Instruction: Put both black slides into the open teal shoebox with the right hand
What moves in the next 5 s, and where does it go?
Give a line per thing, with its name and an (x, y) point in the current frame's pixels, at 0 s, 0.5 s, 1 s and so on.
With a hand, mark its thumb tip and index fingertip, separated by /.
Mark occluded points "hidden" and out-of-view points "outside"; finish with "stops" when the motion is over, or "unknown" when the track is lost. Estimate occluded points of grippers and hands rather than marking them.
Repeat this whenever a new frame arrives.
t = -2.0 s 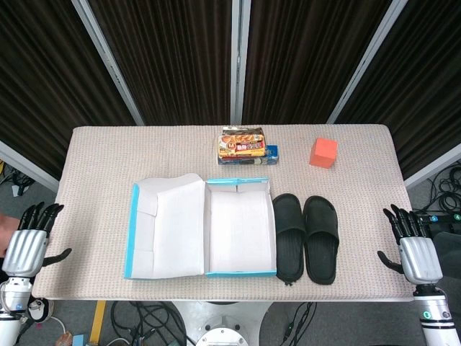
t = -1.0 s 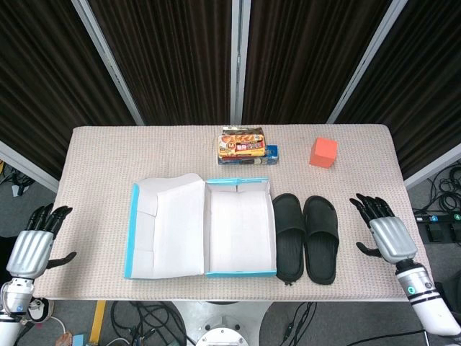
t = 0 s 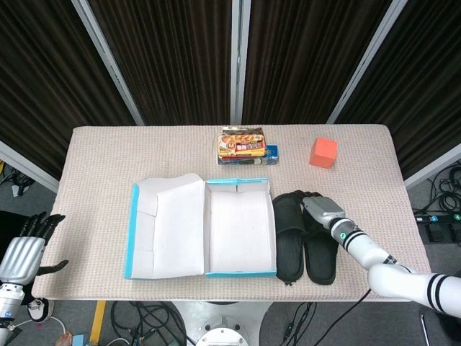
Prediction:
black slide sandal: (289, 237) (289, 237) (289, 237) (289, 237) (289, 237) (288, 236) (289, 235) (292, 226) (312, 206) (285, 204) (265, 204)
left robot hand: (68, 261)/(65, 216) (66, 263)/(64, 218) (67, 267)/(66, 222) (69, 269)/(68, 223) (71, 272)/(73, 227) (71, 272)/(73, 228) (71, 273)/(72, 228) (72, 272)/(73, 227) (77, 272)/(79, 226) (76, 268)/(77, 223) (71, 265)/(72, 220)
right robot hand: (307, 234)/(292, 193) (301, 234)/(287, 199) (295, 231)/(283, 200) (294, 230)/(284, 199) (294, 228)/(286, 198) (293, 228)/(287, 200) (294, 226)/(288, 200) (301, 215)/(292, 187) (323, 203)/(312, 165) (304, 204)/(291, 163) (284, 204)/(274, 164)
human hand: outside (4, 230)/(3, 241) (12, 228)/(13, 239) (45, 173)/(50, 184) (20, 173)/(24, 187) (22, 172)/(37, 179) (25, 172)/(40, 180) (25, 170)/(40, 178) (26, 169)/(41, 177) (16, 163)/(28, 170) outside

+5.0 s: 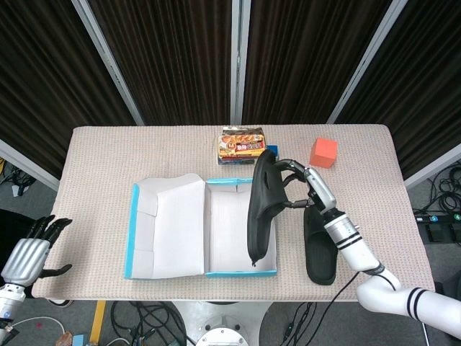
black slide sandal: (265, 204) (236, 218) (218, 219) (211, 221) (209, 223) (213, 224) (216, 224) (220, 225) (220, 227) (225, 226) (226, 227)
right robot hand: (284, 204)/(274, 164) (254, 212)/(240, 177) (236, 212)/(219, 181) (228, 214)/(211, 184) (226, 217)/(209, 186) (229, 219)/(212, 188) (232, 220)/(214, 189) (235, 220)/(217, 190) (235, 223)/(216, 192) (233, 222)/(216, 177) (241, 219)/(225, 170)

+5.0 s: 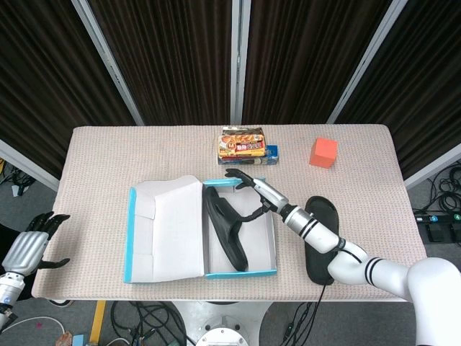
black slide sandal: (321, 239) (321, 239) (321, 239) (321, 239) (321, 239) (322, 239) (321, 237) (314, 225) (296, 200) (269, 209) (253, 220)
right robot hand: (241, 219)/(225, 170) (267, 209)/(255, 161) (326, 222)/(304, 182) (329, 228)/(308, 195) (331, 231)/(307, 200) (332, 231)/(313, 201) (331, 228)/(313, 200) (327, 221)/(310, 187) (313, 203)/(300, 158) (288, 210)/(272, 167) (270, 218)/(253, 179)
human hand: outside outside outside outside outside outside outside (9, 160)/(18, 166) (24, 168)/(36, 177) stops

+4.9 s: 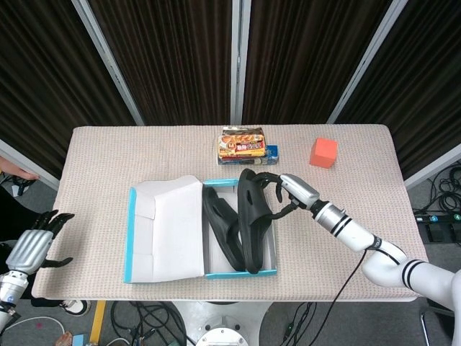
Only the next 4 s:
black slide sandal: (254, 219) (252, 223) (252, 220) (252, 224) (254, 226) stops
right robot hand: (271, 218)/(254, 178) (268, 220)/(251, 183) (269, 218)/(254, 184) (268, 223)/(250, 186) (269, 224)/(251, 187) (270, 226)/(249, 183) (259, 228)/(240, 179) (251, 237)/(231, 194) (253, 236)/(231, 192)

